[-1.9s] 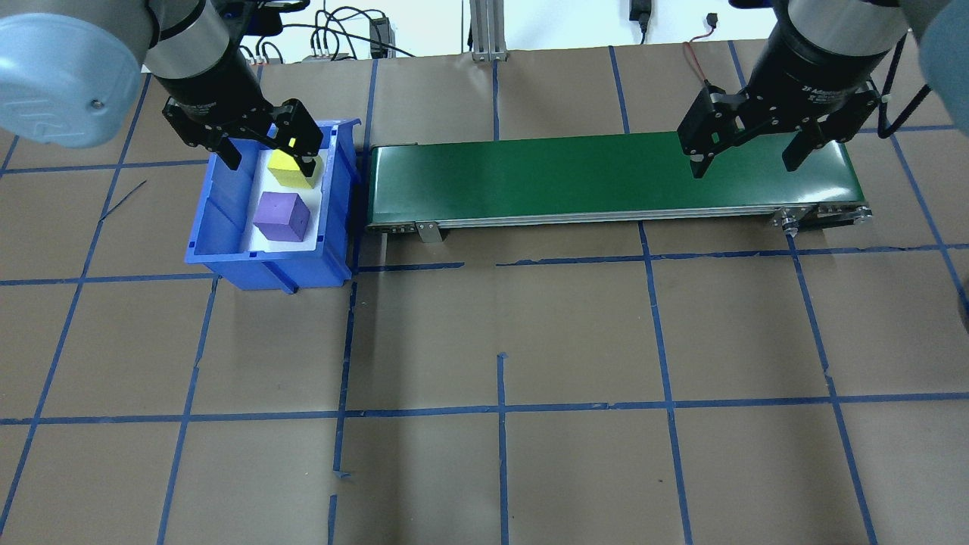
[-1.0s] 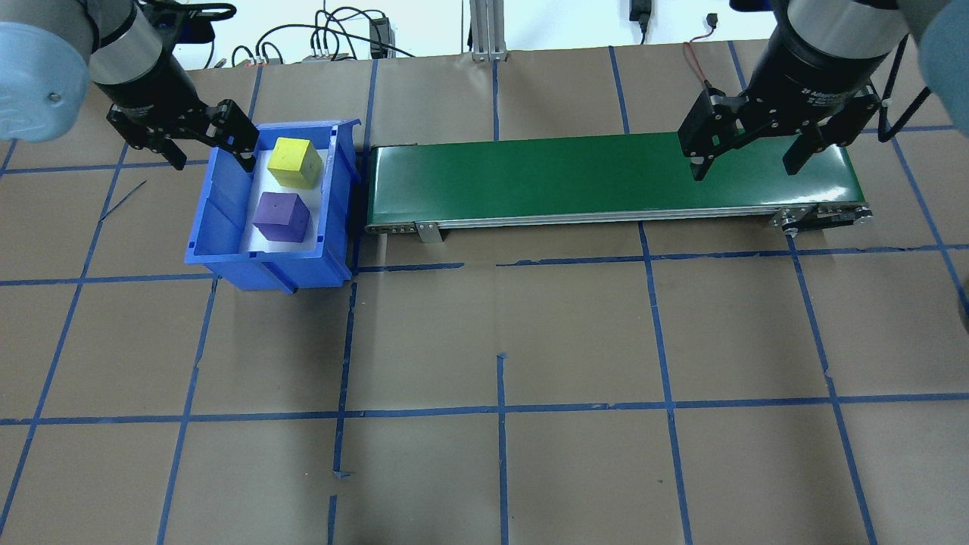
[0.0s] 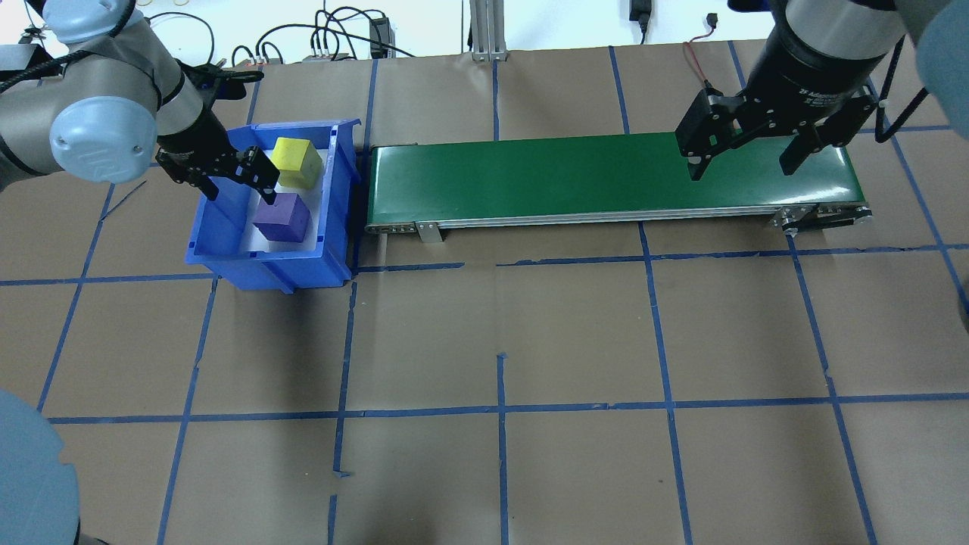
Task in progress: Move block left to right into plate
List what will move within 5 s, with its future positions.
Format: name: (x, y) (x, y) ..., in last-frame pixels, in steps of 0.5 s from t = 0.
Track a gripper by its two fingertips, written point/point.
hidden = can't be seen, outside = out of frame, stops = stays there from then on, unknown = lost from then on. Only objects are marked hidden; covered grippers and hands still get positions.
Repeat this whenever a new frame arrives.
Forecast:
purple cube: (282, 216) (282, 216) (278, 218) (273, 205) (270, 150) (324, 138) (372, 156) (409, 169) (428, 170) (447, 170) (467, 168)
robot's left gripper: (217, 196)/(271, 200) (240, 206)/(291, 210) (259, 218)/(295, 221) (269, 207)/(283, 208) (258, 141)/(274, 144) (326, 132)/(343, 133) (384, 156)/(409, 157) (377, 160)/(431, 161) (344, 116)/(402, 120) (246, 111)/(304, 112) (262, 138)/(313, 140)

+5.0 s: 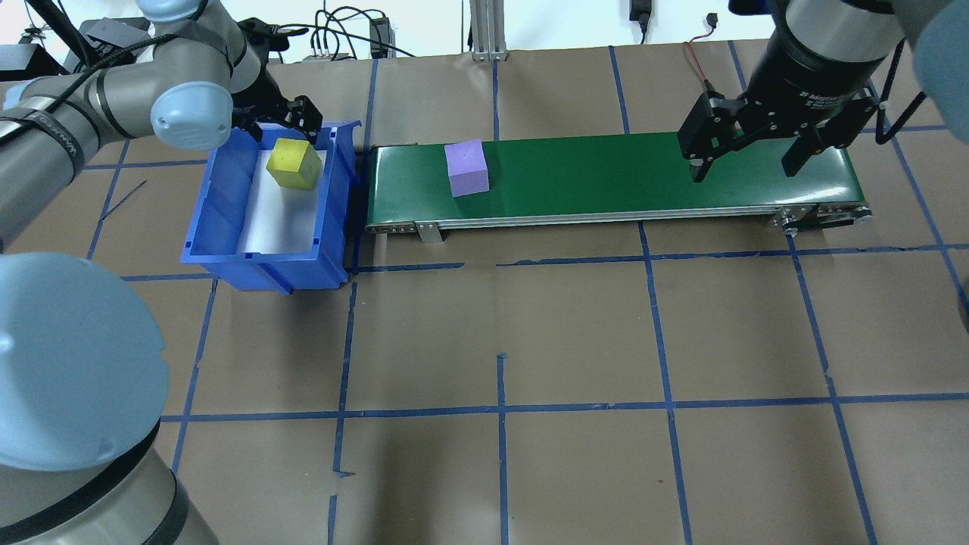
purple cube: (466, 168) (487, 168) (507, 167) (529, 165) (549, 164) (571, 163) (591, 163) (613, 160) (635, 160) (656, 159) (676, 159)
yellow cube: (295, 163) (295, 163) (288, 146) (279, 92) (342, 102) (382, 143) (397, 157) (422, 157) (443, 157) (463, 156) (483, 156)
robot's left gripper: (262, 137)/(312, 139) (289, 162)/(312, 164) (287, 146)/(302, 148) (272, 83)/(289, 84) (339, 89)/(357, 89) (362, 133)/(402, 132) (367, 149)/(418, 146) (339, 136)/(397, 134) (274, 156)/(345, 156) (237, 187)/(315, 185) (231, 189)/(309, 186)
robot's right gripper: (698, 174)/(784, 169) (698, 175)/(784, 169) (699, 174)/(784, 169) (699, 174)/(785, 169) (700, 174)/(786, 168) (702, 174)/(787, 168) (701, 174)/(786, 169) (701, 175)/(786, 169) (724, 159)/(808, 155) (773, 119)/(842, 123) (761, 121)/(818, 125)

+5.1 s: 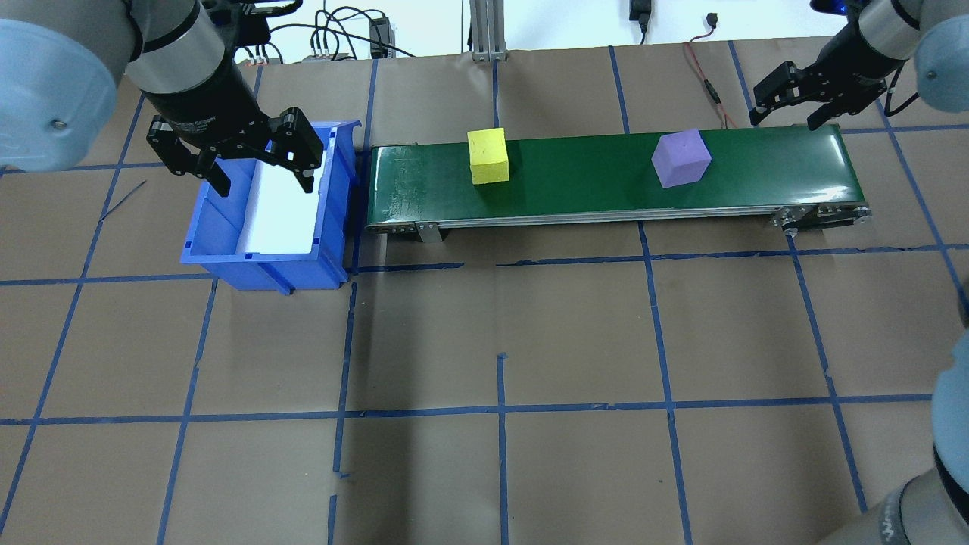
purple cube: (681, 159) (703, 157) (725, 156) (745, 156) (769, 152) (828, 146) (898, 150) hidden hidden hidden hidden
yellow cube: (488, 156) (511, 154) (531, 154) (550, 153) (571, 152) (590, 151) (609, 151) (630, 150) (650, 148) (671, 147) (690, 147)
robot's right gripper: (752, 118)/(806, 124) (729, 111)/(777, 119) (723, 126)/(770, 134) (721, 139)/(767, 146) (752, 162)/(768, 163) (817, 148)/(830, 147) outside outside outside outside (899, 150)/(956, 149)

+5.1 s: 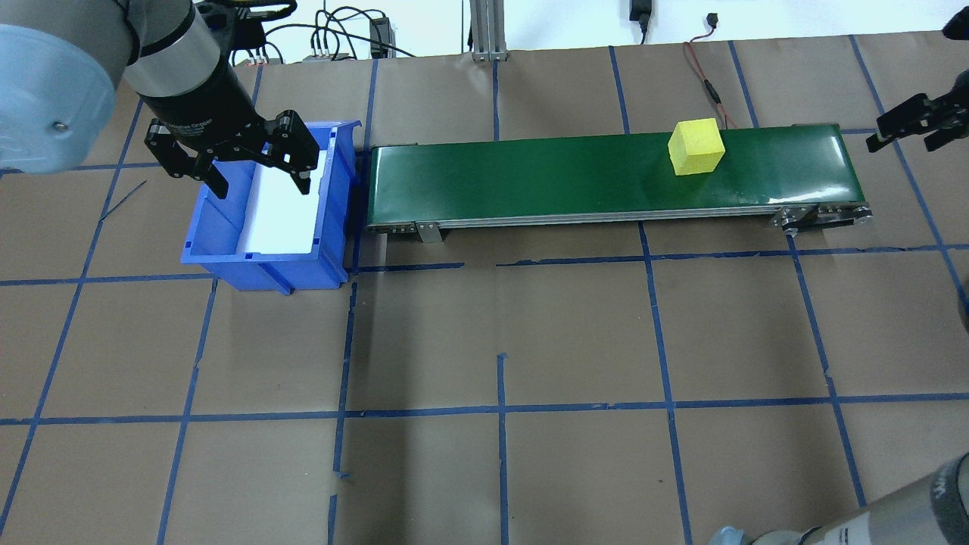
yellow cube: (695, 147) (717, 145) (737, 145) (754, 145) (800, 156) (875, 200) hidden hidden hidden hidden hidden
robot's right gripper: (870, 145)/(925, 144) (775, 129)/(824, 130) (736, 129)/(781, 133) (740, 143)/(752, 144) (779, 148)/(793, 146) (860, 203)/(876, 202) (963, 267)/outside outside outside outside outside

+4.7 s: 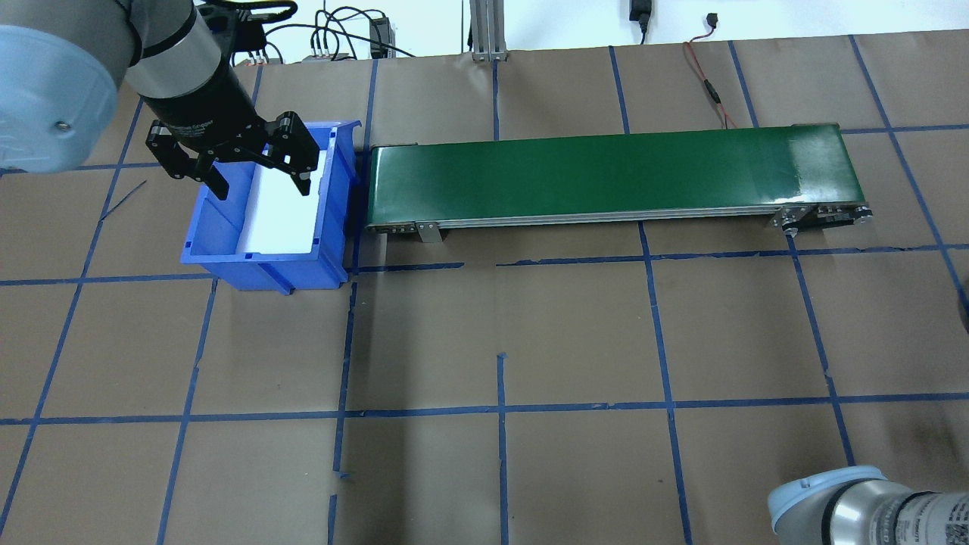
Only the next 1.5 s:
robot's right gripper: outside outside (880, 206)/(953, 200) (711, 148)/(794, 135)

